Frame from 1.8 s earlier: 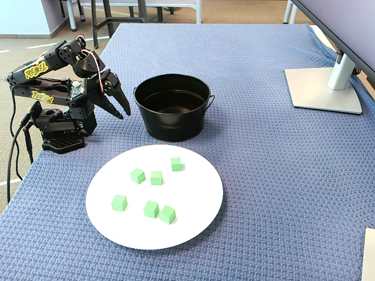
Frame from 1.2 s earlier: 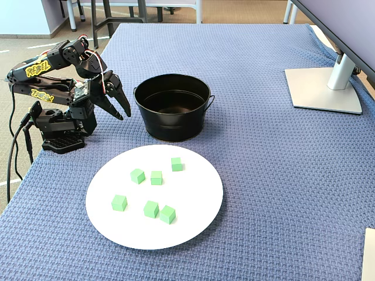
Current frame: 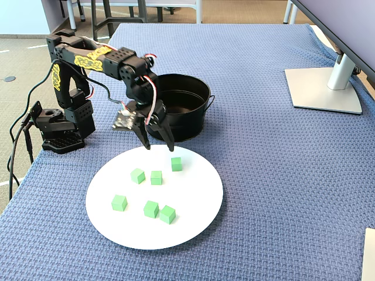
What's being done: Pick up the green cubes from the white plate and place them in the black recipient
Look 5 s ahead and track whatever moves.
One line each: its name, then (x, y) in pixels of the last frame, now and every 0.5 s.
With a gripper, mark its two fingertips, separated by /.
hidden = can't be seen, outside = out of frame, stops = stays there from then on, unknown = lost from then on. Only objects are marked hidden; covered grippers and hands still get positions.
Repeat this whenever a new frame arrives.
green cube: (176, 164) (176, 164) (176, 164) (176, 164) (161, 125) (167, 80) (168, 92) (169, 103) (171, 115) stops
gripper: (152, 152)/(166, 153) (161, 154)/(177, 153) (170, 161)/(185, 160) (170, 165)/(176, 165) (158, 119)/(160, 119) (165, 80)/(167, 79) (166, 85)/(186, 75) (144, 154)/(168, 150) (143, 175)/(165, 171) (141, 186)/(162, 183) (148, 188)/(167, 186)

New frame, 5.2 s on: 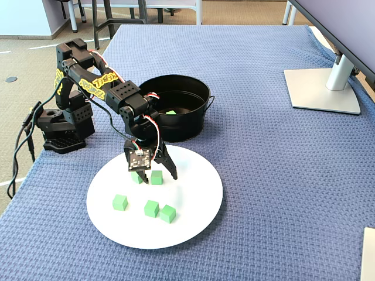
green cube: (156, 178) (156, 178) (154, 165) (154, 110) (172, 94) (189, 113) stops
green cube: (137, 176) (137, 176) (137, 176) (137, 176) (137, 176) (137, 176) (137, 176) (137, 176) (137, 176) (136, 174) (145, 111)
gripper: (150, 185)/(169, 183) (152, 183)/(165, 182) (149, 174)/(152, 174) (160, 102)/(162, 101) (167, 91)/(179, 85) (158, 107)/(167, 104) (130, 160)/(137, 166) (130, 169)/(141, 177) (131, 175)/(142, 181) (132, 176)/(134, 177) (137, 116)/(139, 116)

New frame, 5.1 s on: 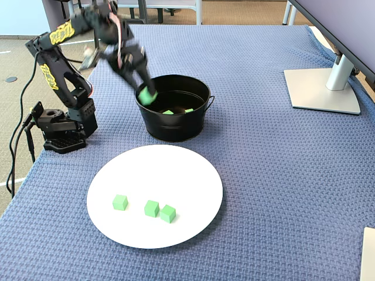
green cube: (168, 115) (164, 114) (161, 113) (159, 112) (159, 112) (159, 112) (159, 112) (159, 112) (158, 112) (157, 112) (155, 112)
green cube: (119, 203) (119, 203) (119, 203) (119, 203) (119, 203) (119, 203) (119, 203) (115, 203) (132, 179) (156, 149) (179, 119)
gripper: (145, 97)/(146, 97) (167, 85)/(176, 82) (145, 106)/(166, 99) (121, 178)/(138, 179) (113, 195)/(129, 197) (108, 206)/(124, 208) (108, 209)/(122, 211) (110, 209)/(114, 209) (118, 169)/(120, 169) (157, 85)/(159, 84) (160, 89)/(178, 79)

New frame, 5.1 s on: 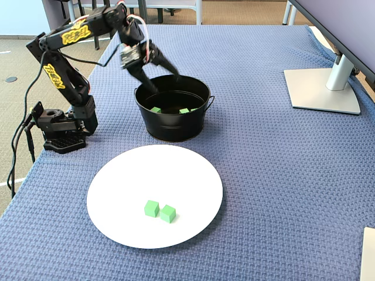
green cube: (151, 209) (151, 209) (151, 209) (151, 209) (150, 209) (149, 210) (148, 210) (141, 198) (144, 147) (169, 96) (177, 115)
gripper: (160, 94)/(175, 86) (137, 169)/(149, 167) (134, 189)/(146, 191) (142, 195)/(155, 197) (148, 200)/(161, 202) (143, 208)/(156, 211) (139, 211)/(150, 214) (139, 210)/(141, 210) (143, 141)/(145, 141) (166, 90)/(168, 89) (163, 88)/(176, 81)

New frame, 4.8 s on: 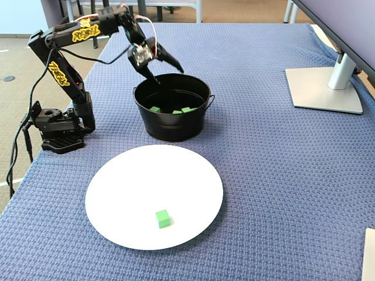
green cube: (163, 219) (163, 219) (163, 219) (163, 219) (164, 220) (165, 221) (165, 222) (165, 222) (162, 222) (158, 222) (150, 210)
gripper: (164, 85)/(180, 76) (148, 140)/(156, 137) (138, 194)/(151, 189) (142, 209)/(155, 204) (141, 222)/(155, 218) (150, 224)/(164, 220) (157, 223)/(170, 218) (157, 226)/(170, 221) (152, 230)/(164, 227) (151, 231)/(159, 229) (151, 227)/(153, 226)

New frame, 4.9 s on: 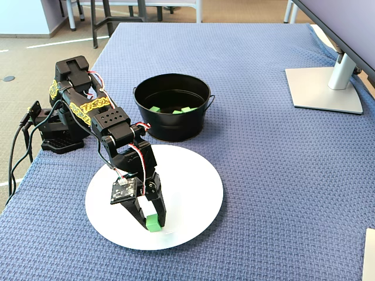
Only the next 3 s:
green cube: (154, 222) (134, 162) (161, 86) (168, 113) hidden hidden hidden
gripper: (151, 230)/(154, 230) (135, 164)/(137, 164) (161, 89)/(163, 87) (156, 90)/(166, 83) (139, 99)/(140, 98) (124, 119)/(124, 119) (123, 121)/(123, 121)

